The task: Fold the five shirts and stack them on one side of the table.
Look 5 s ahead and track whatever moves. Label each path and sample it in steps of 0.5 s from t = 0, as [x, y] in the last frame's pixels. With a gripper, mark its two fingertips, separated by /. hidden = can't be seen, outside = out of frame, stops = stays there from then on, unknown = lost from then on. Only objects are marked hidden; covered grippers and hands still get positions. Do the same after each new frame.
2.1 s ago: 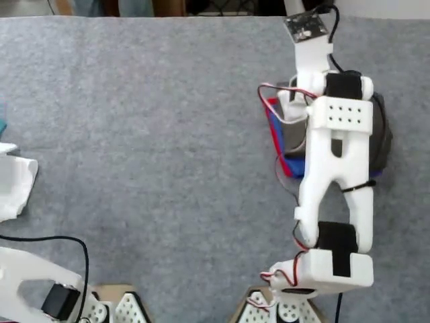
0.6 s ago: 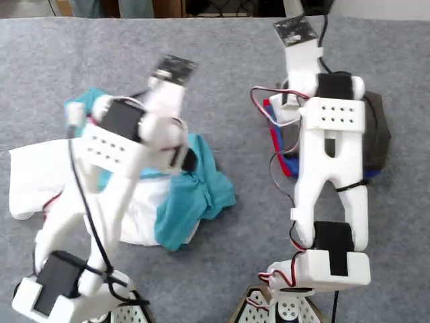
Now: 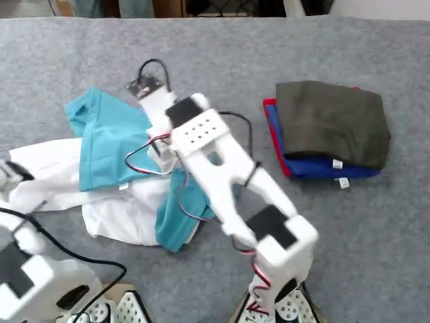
teal T-shirt: [149, 164] [153, 160] [165, 146] [172, 145] [171, 146] [172, 145] [172, 146] [172, 147] [172, 147] [169, 145] [158, 135]
white T-shirt: [97, 190] [97, 191] [65, 190] [20, 185] hidden [11, 105] stops
left gripper: [9, 190]/[34, 179] [21, 200]/[27, 200] [0, 198]/[4, 198] outside outside outside [72, 155]/[104, 146] [156, 176]/[191, 179] [174, 157]/[202, 159] [179, 132]/[186, 132] [135, 81]/[143, 80]
right gripper: [168, 165]/[192, 151] [174, 146]/[181, 143] [205, 110]/[212, 107] [215, 108]/[225, 105] [212, 117]/[225, 113] [215, 100]/[227, 97] [246, 92]/[265, 89] [328, 94]/[348, 96] [328, 118]/[348, 120] [324, 121]/[345, 122] [303, 142]/[323, 137]

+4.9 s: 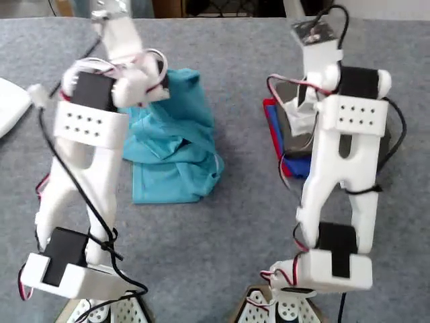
teal T-shirt: [164, 137] [101, 137] hidden hidden hidden [138, 180] [136, 183] [134, 186] stops
left gripper: [154, 83]/[162, 83] outside outside outside outside [138, 104]/[193, 106] outside outside outside outside outside
right gripper: [310, 133]/[331, 129] [263, 163]/[282, 152] [241, 169]/[259, 155] [253, 154]/[273, 141] [274, 132]/[298, 120] [295, 110]/[323, 99] [258, 117]/[281, 104] [182, 144]/[196, 126] [147, 151]/[155, 133] [154, 143]/[161, 128] [140, 153]/[147, 135]

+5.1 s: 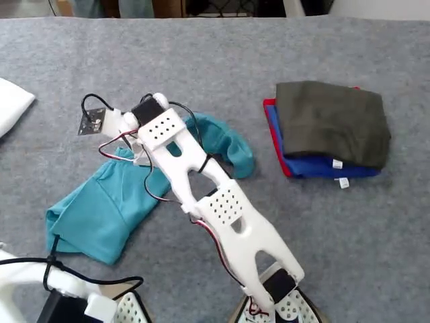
teal T-shirt: [133, 188] [133, 188] [133, 188] [134, 182] [98, 159] [64, 142] [119, 152] [174, 162] [189, 178] [193, 193] [193, 193]
right gripper: [137, 155]/[144, 137] [147, 134]/[155, 118] [143, 140]/[150, 127] [134, 145]/[138, 138] [95, 122]/[99, 115] [76, 118]/[82, 111] [153, 142]/[159, 138] [230, 167]/[236, 164] [235, 187]/[248, 178] [216, 188]/[234, 173] [182, 145]/[198, 131]

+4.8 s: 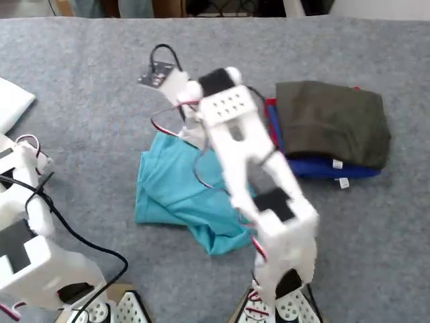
teal T-shirt: [193, 193] [193, 193] [193, 193] [193, 193] [193, 192] [191, 188] [192, 162] [220, 139] [226, 166] stops
left gripper: [32, 185]/[50, 165] [32, 185]/[50, 165] [32, 185]/[50, 165] [32, 185]/[50, 165] [32, 185]/[50, 165] [32, 185]/[50, 165] [32, 185]/[50, 165] [57, 140]/[76, 128] [134, 122]/[155, 112] [166, 124]/[185, 115] [173, 131]/[188, 123]
right gripper: [191, 145]/[207, 132] [170, 144]/[185, 131] [168, 144]/[180, 133] [171, 144]/[180, 136] [174, 141]/[181, 136] [177, 125]/[184, 120] [195, 64]/[201, 60] [281, 33]/[289, 30] [298, 97]/[304, 94] [298, 100]/[305, 98] [301, 97]/[308, 94]

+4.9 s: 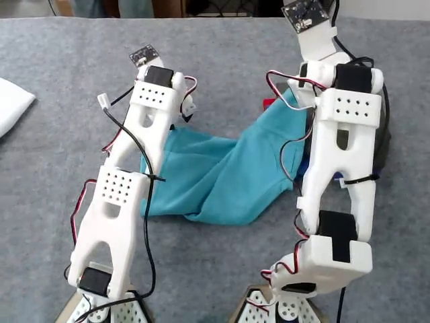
teal T-shirt: [227, 169] [227, 169] [227, 169] [227, 169] [226, 166] [216, 150] [195, 117] [192, 153] [207, 188] [217, 161] [215, 178]
left gripper: [171, 129]/[187, 121] [178, 138]/[192, 130] [173, 139]/[188, 131] [169, 139]/[181, 131] [164, 130]/[173, 125] [160, 118]/[165, 116] outside outside outside [0, 190]/[0, 194] [0, 219]/[0, 222]
right gripper: [301, 97]/[308, 94] [301, 97]/[308, 94] [301, 97]/[308, 94] [301, 97]/[308, 94] [300, 95]/[307, 92] [311, 73]/[318, 71] [341, 27]/[350, 27] [382, 26]/[393, 26] [376, 32]/[388, 34] [355, 8]/[368, 9] [375, 31]/[395, 30]

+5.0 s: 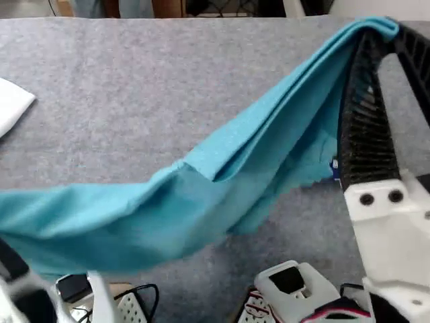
teal T-shirt: [215, 178] [175, 188] [163, 144] [161, 136] [168, 159] [168, 169] [168, 176] [165, 180] [164, 180] stops
left gripper: [0, 219]/[0, 222] [0, 170]/[3, 174] [32, 84]/[39, 86] [48, 81]/[54, 83] [68, 129]/[75, 130] [75, 163]/[82, 165] [73, 184]/[79, 185] [67, 199]/[74, 199] [69, 203]/[76, 203] [46, 191]/[69, 188] [34, 163]/[64, 156]
right gripper: [375, 31]/[395, 30] [249, 11]/[259, 9] [199, 2]/[207, 2] [206, 8]/[213, 4] [225, 64]/[232, 61] [236, 116]/[243, 112] [250, 180]/[256, 175] [246, 221]/[250, 215] [242, 232]/[246, 225] [238, 228]/[245, 205] [230, 181]/[245, 160]

